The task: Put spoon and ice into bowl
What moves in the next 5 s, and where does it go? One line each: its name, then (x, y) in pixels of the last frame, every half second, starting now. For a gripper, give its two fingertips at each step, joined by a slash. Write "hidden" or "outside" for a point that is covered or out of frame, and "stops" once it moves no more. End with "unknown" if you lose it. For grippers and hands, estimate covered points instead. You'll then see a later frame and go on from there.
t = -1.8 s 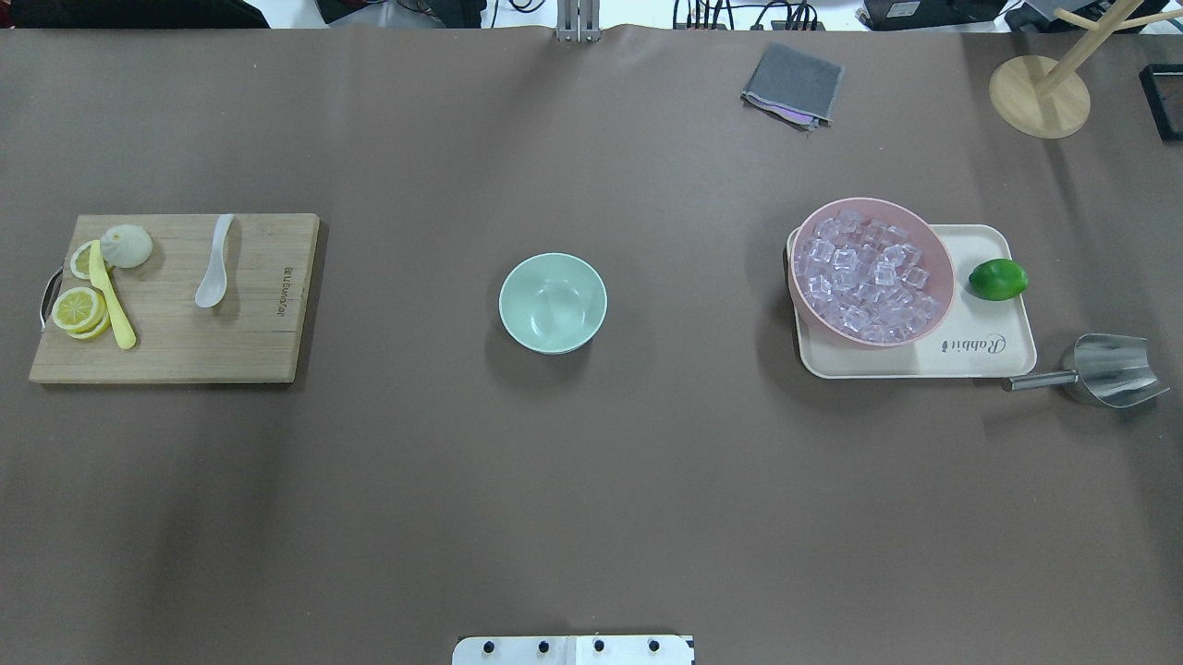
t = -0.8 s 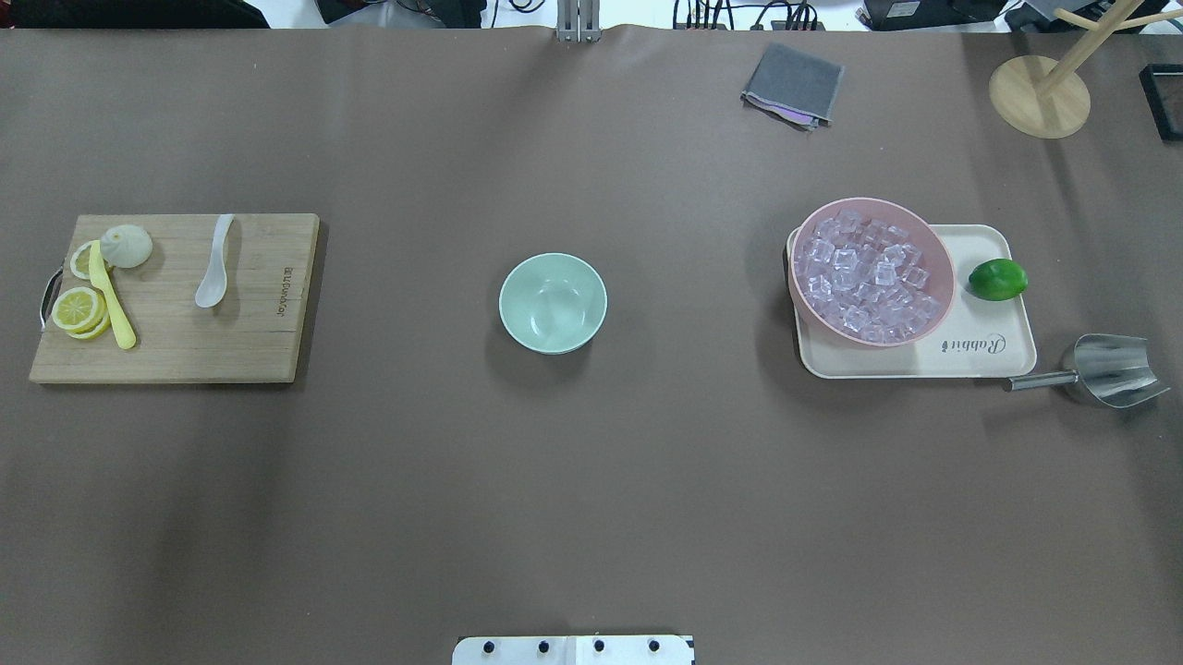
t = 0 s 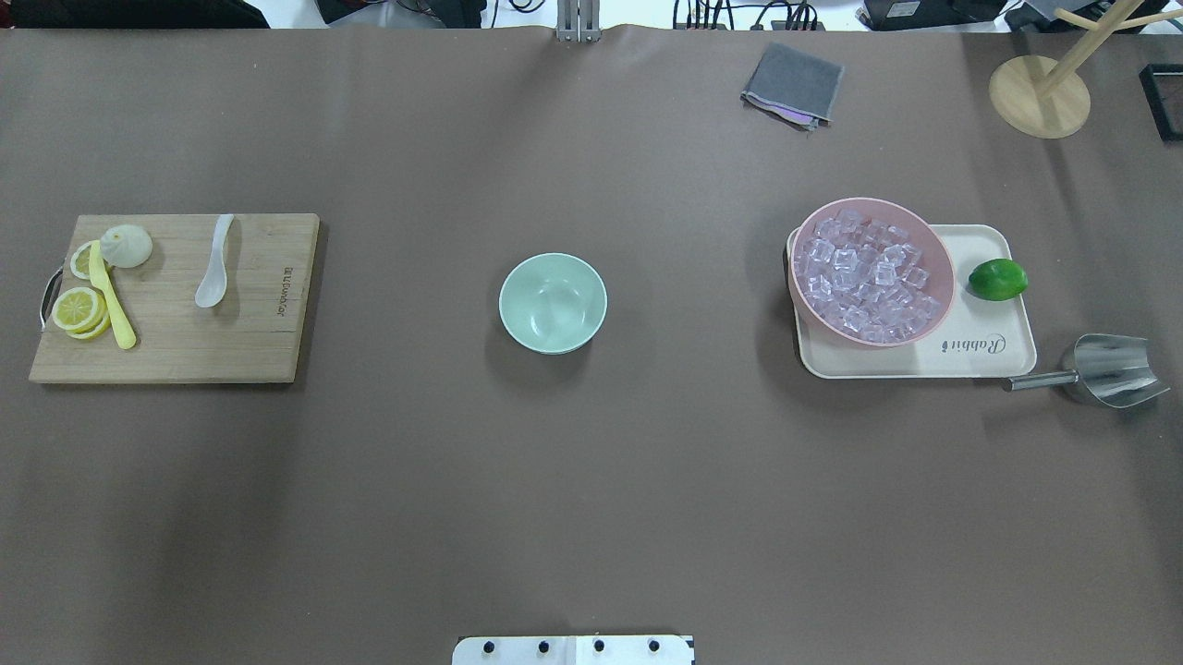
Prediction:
white ceramic spoon: (216, 266) (216, 266) (216, 266) (216, 266) (217, 266) (217, 267) (232, 268) (353, 266) (467, 267) (537, 283) (555, 288)
robot's left gripper: outside outside outside (44, 229)/(112, 229) (149, 227)/(203, 229) (197, 248)/(241, 251) (219, 255)/(233, 256) (298, 230)/(310, 230) (470, 252)/(481, 251) (531, 268)/(543, 267) (535, 274)/(584, 268)
robot's right gripper: outside outside outside outside (1137, 231)/outside (1072, 230)/(1133, 233) (1034, 231)/(1096, 235) (982, 224)/(1046, 230) (920, 233)/(986, 239) (873, 233)/(939, 238) (855, 227)/(921, 231)

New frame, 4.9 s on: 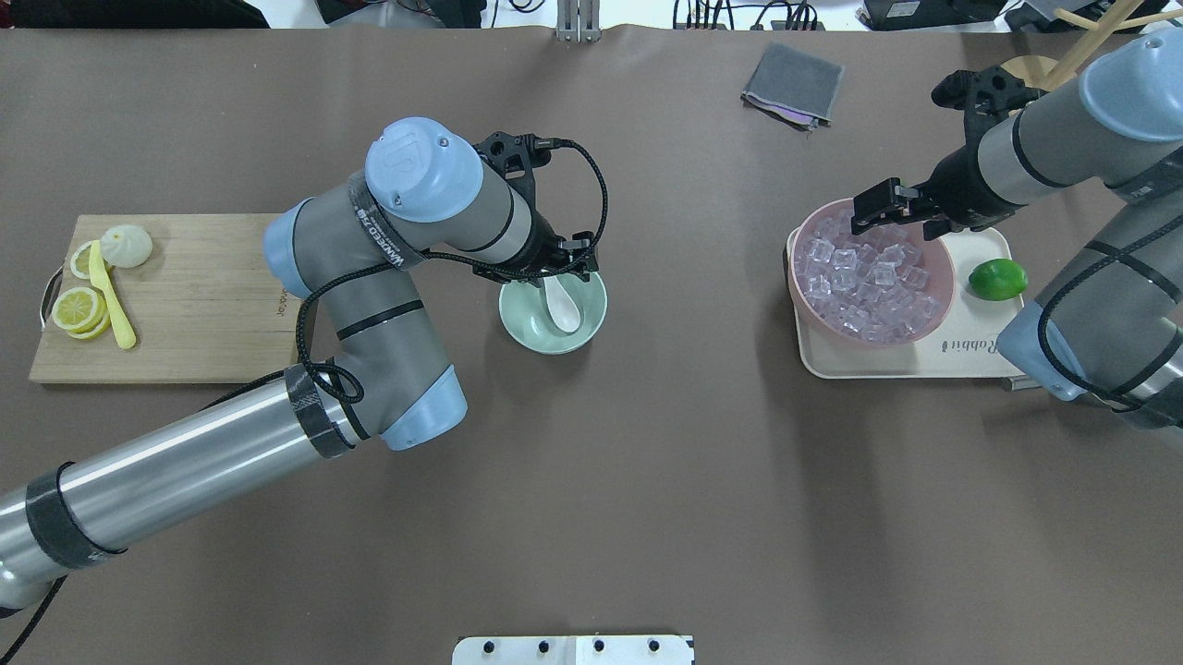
robot's left gripper: (540, 276)/(577, 271) (485, 253)/(552, 244) (449, 246)/(516, 238) (415, 227)/(482, 217) (284, 199)/(352, 198) (190, 190)/(258, 194) (178, 193)/(246, 196) stops
robot's right gripper: (856, 228)/(922, 233) (857, 234)/(919, 237) (868, 245)/(904, 242) (874, 256)/(906, 244) (872, 265)/(902, 249) (878, 271)/(908, 253) (880, 284)/(913, 263) (875, 291)/(905, 272) (877, 289)/(891, 280) (883, 275)/(884, 275) (886, 268)/(887, 268)

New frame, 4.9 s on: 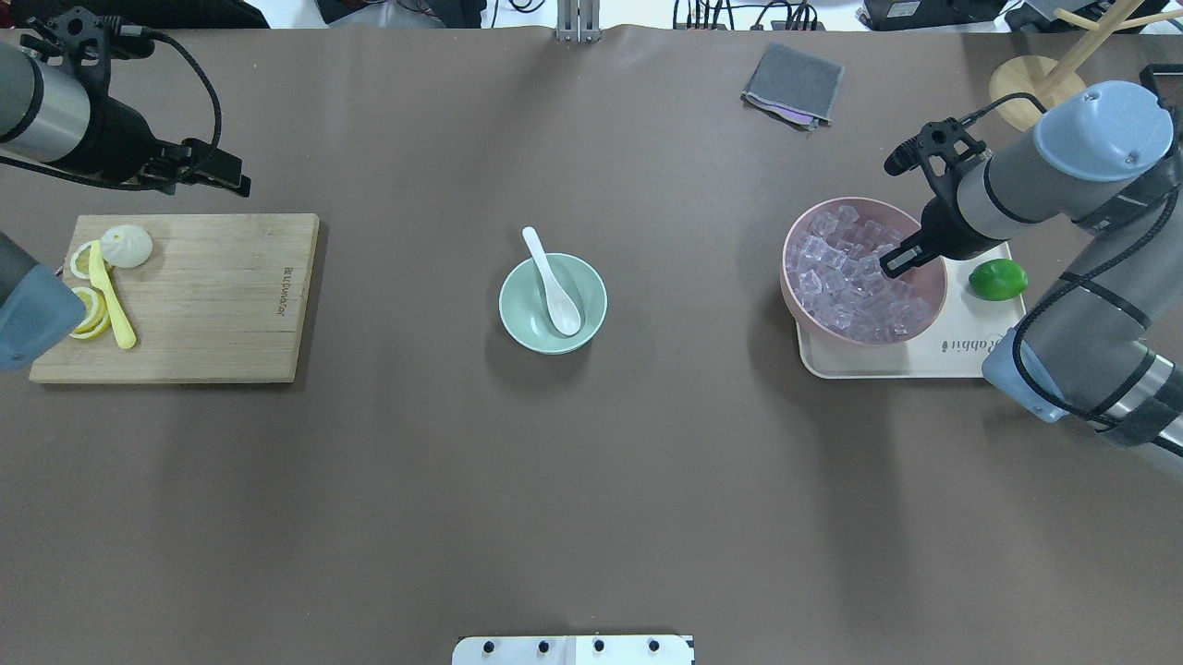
clear ice cube: (861, 284) (861, 284) (861, 284) (861, 284) (858, 279) (849, 267) (840, 256) (726, 260) (564, 278) (560, 324) (564, 336)
robot's left gripper: (174, 185)/(243, 188) (173, 184)/(242, 187) (172, 184)/(242, 187) (174, 184)/(243, 187) (173, 183)/(242, 186) (171, 184)/(240, 188) (161, 178)/(231, 181) (51, 154)/(122, 169) outside/(65, 177) outside/(60, 179) outside/(39, 170)
robot's right gripper: (887, 270)/(887, 269) (864, 273)/(888, 262) (860, 278)/(891, 265) (862, 281)/(893, 269) (860, 281)/(882, 274) (860, 276)/(878, 271) (858, 258)/(876, 253) (719, 256)/(740, 255) (560, 271)/(581, 273) (536, 272)/(580, 280) (628, 238)/(700, 246)

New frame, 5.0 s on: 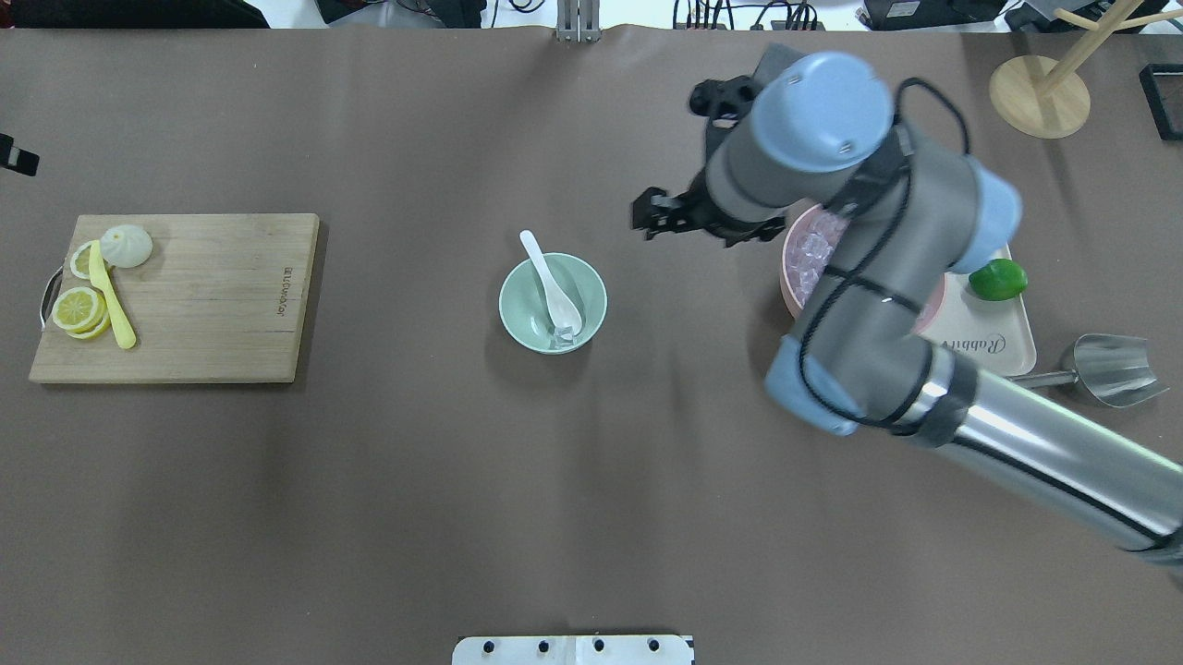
robot's left gripper: outside/(31, 168) outside outside outside outside outside outside stops
robot's right gripper: (651, 233)/(723, 239) (951, 209)/(1020, 203) outside outside outside stops

